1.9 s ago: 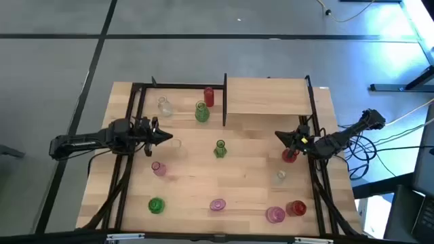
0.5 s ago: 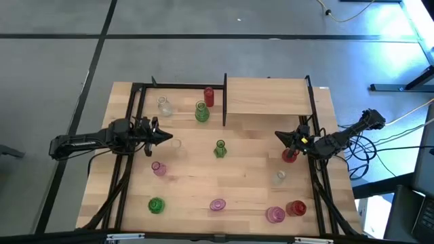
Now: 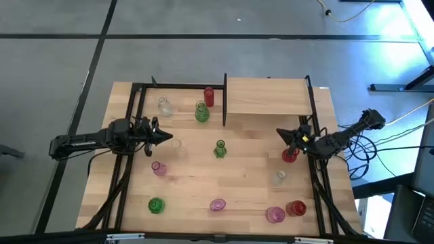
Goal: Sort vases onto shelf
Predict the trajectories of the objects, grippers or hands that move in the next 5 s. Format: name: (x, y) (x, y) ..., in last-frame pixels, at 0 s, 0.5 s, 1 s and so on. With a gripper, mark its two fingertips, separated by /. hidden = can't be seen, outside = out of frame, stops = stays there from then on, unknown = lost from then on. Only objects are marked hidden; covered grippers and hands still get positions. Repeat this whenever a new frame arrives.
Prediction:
robot's left gripper: (173, 137)/(173, 137) (171, 119)/(171, 119) (162, 107)/(162, 107) (155, 104)/(155, 104) (134, 95)/(134, 95) (156, 85)/(156, 85) (168, 86)/(168, 86) (168, 86)/(168, 86) (169, 89)/(169, 89) stops
robot's right gripper: (277, 130)/(277, 130) (282, 122)/(282, 122) (286, 119)/(286, 119) (295, 113)/(295, 113) (312, 104)/(312, 104) (319, 93)/(319, 89) (295, 103)/(298, 97) (284, 135)/(286, 124) (293, 149)/(297, 141) (293, 153)/(298, 147) (291, 152)/(299, 147)

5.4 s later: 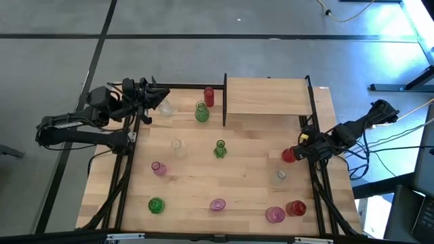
red bulb-shaped vase: (290, 155) (290, 155) (290, 155) (290, 154) (289, 154) (288, 153) (286, 152) (283, 145) (291, 115) (298, 91) (298, 82)
robot's right gripper: (297, 151)/(302, 149) (297, 152)/(303, 150) (296, 152)/(302, 151) (291, 154)/(297, 154) (293, 152)/(300, 153) (292, 150)/(296, 150) (289, 149)/(291, 149) (283, 147)/(283, 147) (297, 108)/(297, 108) (297, 90)/(297, 90) (296, 81)/(296, 81)

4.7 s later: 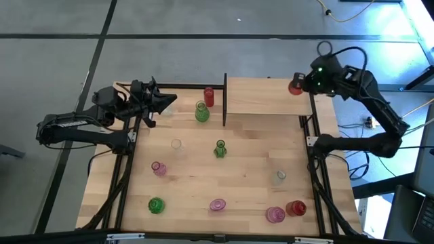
red bulb-shaped vase: (298, 85) (297, 81) (299, 77) (298, 82) (298, 86) stops
robot's left gripper: (178, 97)/(178, 97) (178, 97)/(178, 97) (178, 97)/(178, 97) (178, 97)/(178, 97) (178, 97)/(178, 97) (178, 97)/(178, 97) (178, 97)/(178, 97) (179, 97)/(179, 97) (180, 94)/(180, 94) (185, 94)/(185, 94) (186, 92)/(186, 92)
robot's right gripper: (300, 85)/(300, 85) (297, 80)/(297, 80) (304, 74)/(304, 74) (306, 80)/(306, 80) (304, 85)/(304, 85) (305, 85)/(305, 85) (304, 78)/(307, 83) (310, 77)/(313, 82) (320, 91)/(320, 92) (313, 95)/(313, 95) (300, 98)/(300, 98)

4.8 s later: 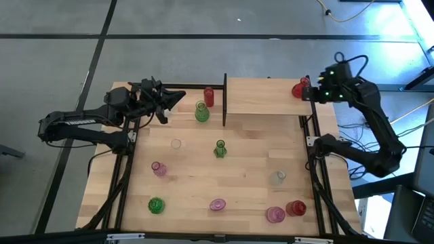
robot's right gripper: (306, 97)/(306, 97) (299, 97)/(299, 97) (296, 98)/(296, 98) (296, 97)/(296, 97) (298, 95)/(298, 95) (298, 93)/(298, 93) (298, 95)/(298, 95) (305, 89)/(305, 89) (303, 99)/(303, 99) (306, 94)/(306, 94) (304, 90)/(304, 90)

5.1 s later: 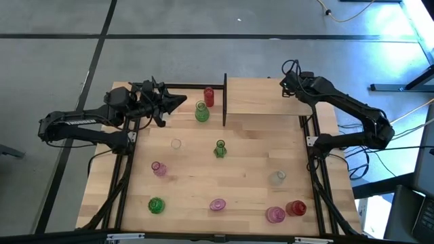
clear glass vase: (178, 148) (178, 148) (178, 148) (178, 148) (178, 148) (178, 148) (178, 148) (178, 148) (181, 143) (201, 127) (214, 121)
robot's left gripper: (187, 97)/(187, 97) (187, 97)/(187, 97) (187, 97)/(187, 97) (187, 97)/(187, 97) (190, 103)/(190, 103) (188, 135)/(188, 135) (180, 132)/(181, 137) (174, 135)/(176, 139) (173, 141)/(174, 143) (188, 121)/(188, 121) (216, 110)/(216, 111)
robot's right gripper: (304, 90)/(304, 90) (303, 89)/(303, 89) (308, 88)/(308, 88) (297, 75)/(297, 75) (249, 98)/(249, 98) (242, 113)/(248, 103) (245, 114)/(251, 104) (245, 114)/(250, 104) (246, 114)/(251, 104) (248, 116)/(251, 106) (237, 123)/(238, 112)

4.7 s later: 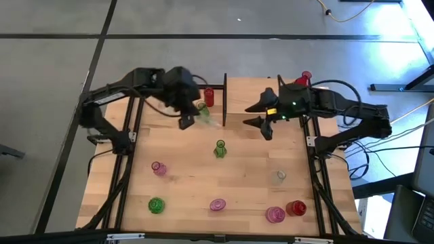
clear glass vase: (209, 120) (217, 121) (226, 123) (235, 124) (236, 114) (260, 93) (275, 87) (279, 82) (279, 79) stops
robot's left gripper: (201, 113)/(201, 113) (224, 112)/(224, 113) (229, 115)/(229, 115) (229, 113)/(229, 114) (224, 96)/(224, 99) (196, 67)/(197, 70) (195, 72)/(195, 74) (192, 75)/(193, 78) stops
robot's right gripper: (243, 122)/(245, 112) (233, 121)/(234, 111) (228, 129)/(228, 116) (227, 124)/(227, 118) (228, 113)/(229, 107) (252, 89)/(257, 85) (272, 82)/(279, 81) (277, 75)/(283, 74) (277, 74)/(283, 74) (280, 71)/(286, 73) (280, 71)/(287, 73)

